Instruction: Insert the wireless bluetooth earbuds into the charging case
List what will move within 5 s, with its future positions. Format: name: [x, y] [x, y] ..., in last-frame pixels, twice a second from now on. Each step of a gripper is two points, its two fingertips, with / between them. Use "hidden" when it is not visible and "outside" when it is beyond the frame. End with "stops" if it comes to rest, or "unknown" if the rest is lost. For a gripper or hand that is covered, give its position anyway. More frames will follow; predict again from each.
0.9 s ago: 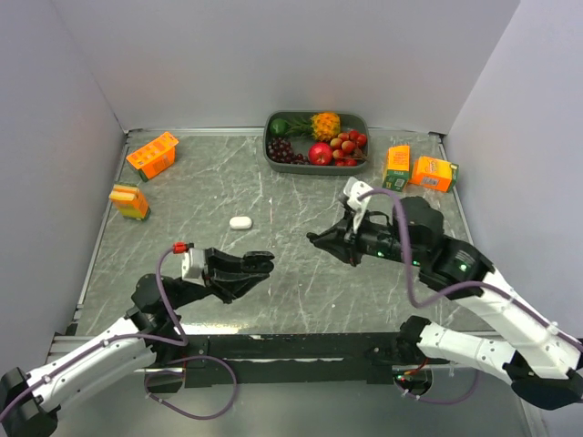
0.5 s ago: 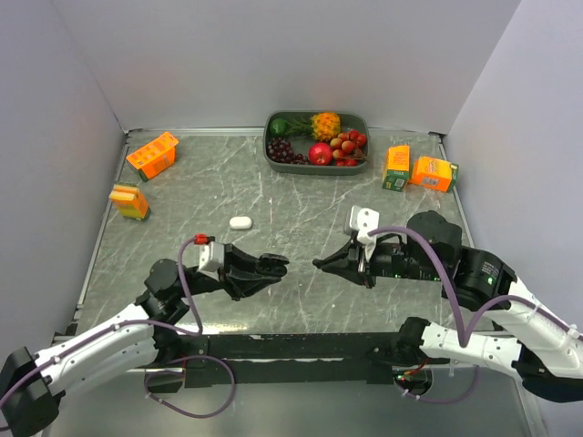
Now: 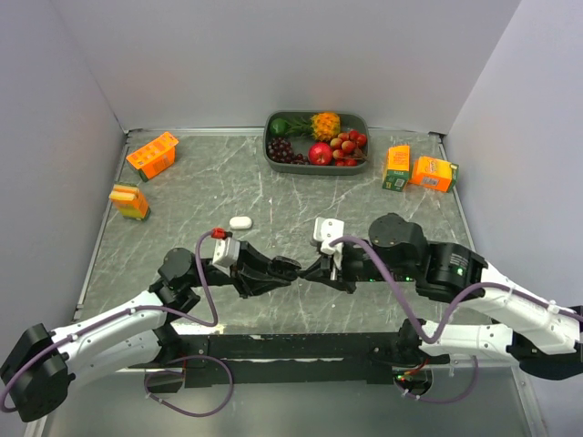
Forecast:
robot's right gripper: [306, 275]/[306, 272] [297, 276]/[297, 274] [293, 281]/[293, 280] [291, 277]/[291, 277] [289, 277]/[289, 277] [289, 276]/[290, 275] [287, 271]/[287, 271] [287, 268]/[287, 268] stops

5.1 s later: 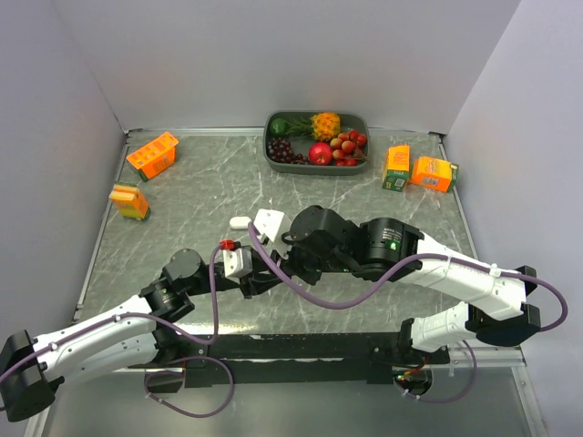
black charging case: [279, 269] [280, 267] [278, 268] [280, 271] [282, 274] [280, 274] [279, 268] [278, 268] [280, 217] [281, 220] [282, 225]
robot's left gripper: [289, 266]/[291, 276] [288, 266]/[290, 275] [286, 271]/[285, 281] [288, 275]/[287, 285] [289, 278]/[287, 288] [287, 276]/[286, 287] [287, 269]/[287, 279] [286, 267]/[287, 276] [282, 219]/[288, 221] [283, 226]/[289, 225] [283, 231]/[290, 229]
robot's right gripper: [286, 268]/[287, 263] [297, 259]/[299, 255] [307, 277]/[310, 265] [297, 277]/[300, 263] [295, 246]/[302, 233] [286, 252]/[293, 241] [287, 259]/[293, 247] [288, 260]/[295, 248] [323, 222]/[333, 215] [313, 234]/[323, 228] [312, 233]/[322, 227]

